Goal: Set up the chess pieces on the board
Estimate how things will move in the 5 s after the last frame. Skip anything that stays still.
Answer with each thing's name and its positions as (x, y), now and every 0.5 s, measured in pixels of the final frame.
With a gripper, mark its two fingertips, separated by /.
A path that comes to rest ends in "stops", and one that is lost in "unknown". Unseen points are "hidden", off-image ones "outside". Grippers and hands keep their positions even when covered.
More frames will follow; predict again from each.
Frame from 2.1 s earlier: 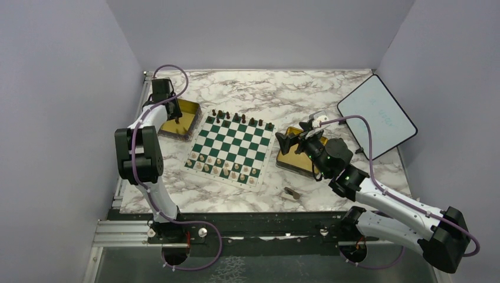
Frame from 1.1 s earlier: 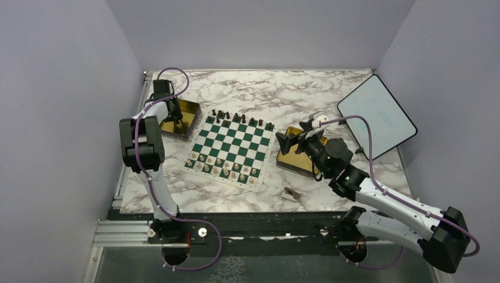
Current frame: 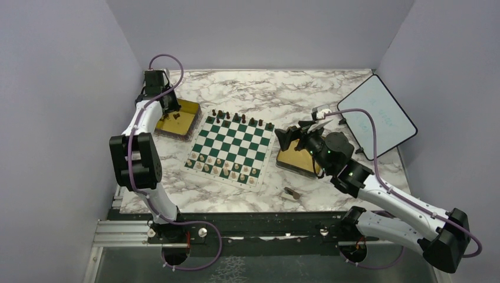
dark chess pawn: hidden hidden hidden hidden hidden (257, 133) (257, 133) (257, 133) (258, 129) (265, 123) (267, 126)
robot's left gripper: (177, 108)/(179, 107) (206, 109)/(208, 109) (238, 125)/(239, 126) (250, 136)/(252, 137) (254, 137)/(255, 139) (255, 136)/(256, 138) (254, 137)/(255, 139) (250, 135)/(253, 139) (242, 135)/(251, 144) (229, 130)/(246, 145) (204, 124)/(227, 135)
robot's right gripper: (276, 129)/(298, 121) (268, 126)/(286, 120) (264, 124)/(267, 124) (256, 128)/(258, 129) (255, 132)/(257, 134) (255, 133)/(257, 135) (254, 136)/(255, 136) (253, 135)/(253, 136) (255, 127)/(256, 127) (266, 121)/(267, 122) (266, 130)/(267, 130)

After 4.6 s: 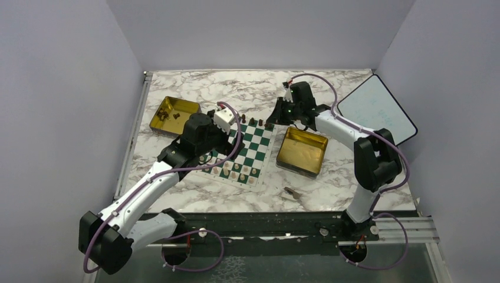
dark chess pawn: (267, 123) (267, 126) (267, 130) stops
robot's left gripper: (226, 130)/(244, 144) (202, 123)/(226, 134) (200, 123)/(223, 133) (199, 123)/(223, 133) (199, 123)/(223, 133) (199, 124)/(223, 133) (197, 126)/(217, 130) (174, 112)/(188, 111) (165, 107)/(176, 107) (171, 108)/(181, 109) (176, 113)/(185, 113)
robot's right gripper: (267, 122)/(268, 122) (266, 130)/(267, 130) (267, 128)/(268, 128) (266, 132)/(268, 132) (263, 132)/(268, 131) (261, 129)/(272, 128) (266, 124)/(278, 122) stops

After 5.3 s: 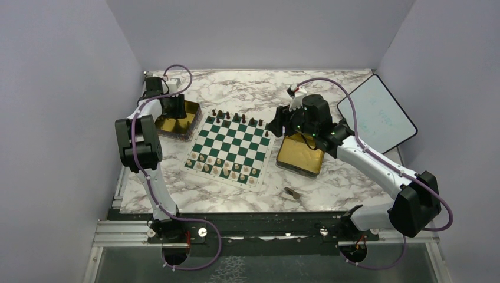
dark chess pawn: (177, 116) (177, 116) (177, 116) (177, 116) (177, 116) (177, 116) hidden hidden (238, 129) stops
robot's left gripper: (176, 115)/(186, 116) (174, 107)/(184, 107) (175, 112)/(184, 114) (175, 116)/(183, 118) (176, 118)/(180, 118) (179, 116)/(181, 117) (188, 96)/(190, 96) (229, 121)/(231, 122) (238, 130)/(240, 131) stops
robot's right gripper: (267, 126)/(278, 122) (267, 127)/(278, 123) (267, 127)/(277, 123) (266, 128)/(277, 124) (266, 128)/(277, 124) (266, 127)/(277, 123) (264, 127)/(274, 124) (249, 123)/(253, 123) (237, 125)/(240, 126) (237, 127)/(239, 128) (238, 129)/(239, 129)

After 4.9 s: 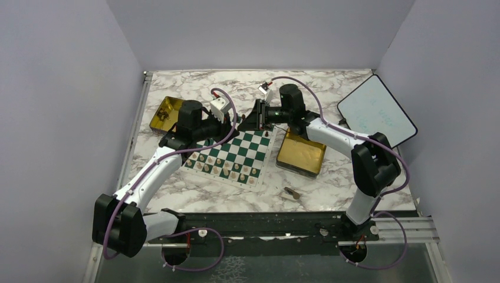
dark chess pawn: (238, 129) (240, 127) (247, 120) (257, 121) (258, 129) (258, 130) hidden hidden hidden (259, 131) (259, 131)
robot's left gripper: (238, 131)/(239, 132) (234, 128)/(242, 134) (223, 130)/(234, 137) (208, 125)/(222, 132) (206, 124)/(221, 131) (206, 124)/(221, 131) (206, 124)/(221, 131) (206, 124)/(221, 131) (206, 124)/(221, 131) (200, 127)/(218, 131) (168, 114)/(184, 112)
robot's right gripper: (238, 129)/(239, 129) (238, 128)/(239, 128) (249, 116)/(251, 116) (256, 118)/(258, 117) (256, 125)/(258, 124) (257, 126)/(259, 125) (258, 129)/(259, 129) (257, 131)/(260, 130) (255, 131)/(261, 128) (255, 119)/(267, 116) (260, 124)/(272, 120)

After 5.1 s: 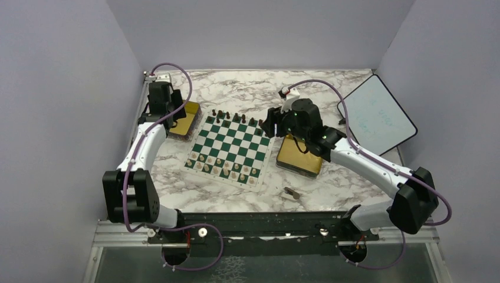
robot's left gripper: (165, 112)/(180, 110) (160, 113)/(167, 111) (162, 111)/(167, 110) (163, 111)/(167, 110) (163, 112)/(167, 111) (164, 112)/(166, 112) (165, 112)/(167, 111) (167, 106)/(168, 105) (186, 97)/(188, 97) (222, 103)/(223, 103) (234, 117)/(236, 117)

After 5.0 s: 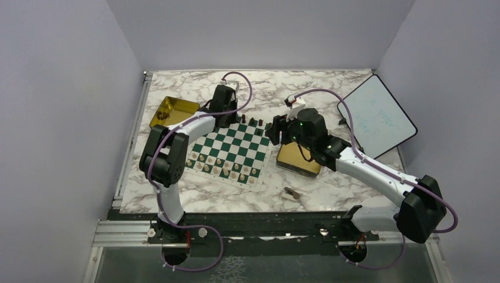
robot's left gripper: (234, 117)/(236, 117) (234, 118)/(235, 119) (233, 121)/(235, 121) (232, 122)/(236, 122) (230, 122)/(236, 123) (226, 108)/(233, 109) (187, 101)/(194, 100) (163, 102)/(170, 101) (163, 107)/(170, 107) (164, 113)/(171, 113) (171, 112)/(177, 112)

